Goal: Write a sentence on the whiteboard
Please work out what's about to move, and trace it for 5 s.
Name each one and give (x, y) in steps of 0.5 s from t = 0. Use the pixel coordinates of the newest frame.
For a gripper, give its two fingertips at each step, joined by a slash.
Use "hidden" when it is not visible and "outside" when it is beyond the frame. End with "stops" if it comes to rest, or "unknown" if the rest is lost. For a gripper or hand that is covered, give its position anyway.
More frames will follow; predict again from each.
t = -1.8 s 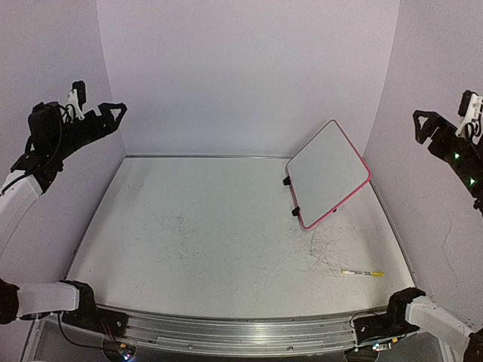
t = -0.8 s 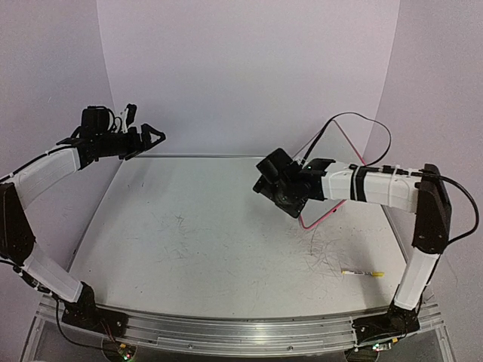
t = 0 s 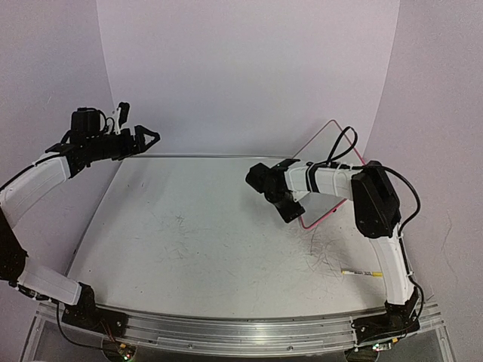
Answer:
pink-framed whiteboard: (325, 174) (325, 174) (323, 172) (322, 171) (296, 172) (275, 180) (260, 195) (255, 204) stops
left gripper: (159, 137)/(158, 136) (159, 138)/(158, 136) (159, 139)/(158, 137) (159, 139)/(158, 138) (161, 144)/(159, 142) (161, 147)/(159, 145) (159, 147)/(158, 146) stops
right gripper: (289, 201)/(294, 209) (293, 206)/(296, 211) (298, 208)/(301, 212) (303, 210)/(306, 213) (294, 218)/(297, 218) (289, 226)/(293, 226) (291, 237)/(295, 235) (292, 245)/(297, 243) (292, 245)/(297, 242) (307, 249)/(310, 244) (343, 266)/(343, 259)

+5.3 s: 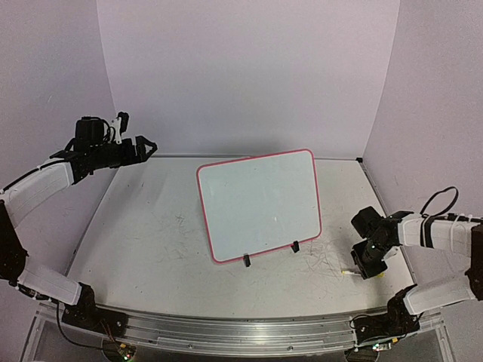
white marker pen: (361, 273) (361, 271) (359, 195) (285, 191) (274, 201) (268, 206) (269, 180) (270, 155) (269, 140) (266, 148) (264, 149)
yellow marker cap: (377, 274) hidden (368, 176) (275, 170) (262, 183) (252, 189) (248, 168) (244, 147) (241, 134) (239, 141) (237, 142)
left gripper: (156, 147)/(155, 146) (156, 147)/(155, 146) (158, 135)/(157, 134) (227, 140)/(226, 138) (258, 179)/(257, 176) (258, 186)/(257, 183) (253, 164)/(252, 162) (248, 143)/(247, 141) (244, 130)/(244, 129) (242, 137)/(241, 136) (241, 138)/(240, 137)
right gripper: (362, 275)/(360, 268) (361, 274)/(359, 270) (357, 198)/(359, 195) (285, 196)/(288, 192) (274, 206)/(276, 202) (268, 209)/(271, 206) (270, 185)/(275, 180) (271, 160)/(280, 155) (267, 145)/(276, 140) (260, 148)/(261, 141) (257, 151)/(259, 146)

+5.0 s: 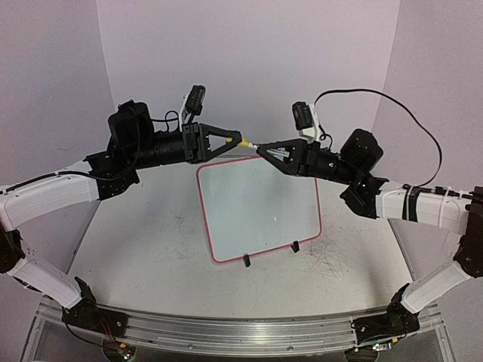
white marker pen: (264, 149) (264, 149) (264, 149) (264, 150) (264, 150) (317, 164) (322, 166) (325, 166) (328, 171) (336, 171) (345, 167)
yellow marker cap: (237, 142) (237, 142) (237, 142) (237, 143) (237, 143) (152, 108) (165, 174) (167, 227) (167, 232) stops
left gripper: (241, 138)/(240, 137) (241, 138)/(240, 137) (241, 139)/(240, 138) (241, 140)/(240, 139) (241, 140)/(240, 139) (155, 105)/(154, 103) (168, 172)/(167, 170) (169, 225)/(171, 222) (170, 228)/(172, 225) (173, 203)/(173, 199) (181, 180)/(179, 177)
right gripper: (257, 151)/(259, 146) (258, 148)/(259, 142) (257, 149)/(259, 144) (257, 152)/(258, 147) (257, 151)/(258, 146) (309, 164)/(310, 161) (315, 166)/(316, 163) (317, 166)/(318, 163) (320, 171)/(321, 167) (330, 171)/(330, 167) (338, 166)/(339, 163)

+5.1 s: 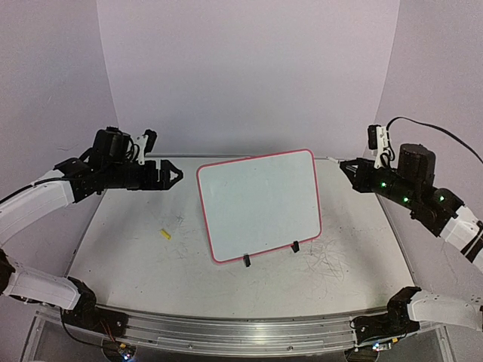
white marker pen: (346, 166) (325, 167) (290, 164) (264, 173) (260, 173) (251, 179) (247, 197) (238, 204) (232, 208) (230, 209) (228, 209)
left gripper: (183, 176)/(181, 173) (188, 161)/(187, 159) (193, 159)/(192, 157) (194, 167)/(192, 165) (197, 171)/(195, 169) (205, 179)/(202, 177) (206, 186)/(204, 183) (208, 190)/(206, 188) stops
right gripper: (340, 165)/(341, 162) (319, 167)/(320, 163) (283, 164)/(285, 161) (255, 174)/(257, 171) (252, 173)/(253, 170) (243, 180)/(244, 176) (238, 197)/(240, 194) (229, 206)/(231, 202) (223, 209)/(225, 205) stops

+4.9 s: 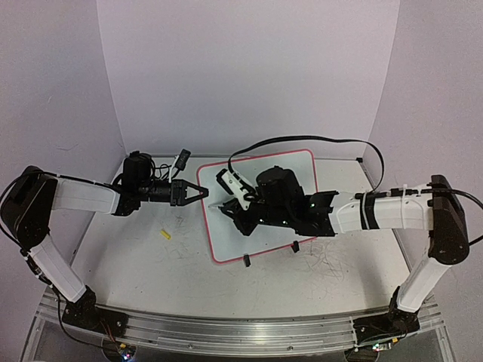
white marker pen: (229, 209) (227, 207) (227, 208) (227, 208) (227, 209) (227, 211) (228, 216) (228, 218) stops
right gripper: (220, 210)/(223, 206) (219, 207)/(221, 204) (219, 209)/(221, 205) (219, 209)/(221, 205) (219, 210)/(221, 206) (219, 212)/(221, 208) (219, 216)/(221, 213) (219, 219)/(221, 215) stops

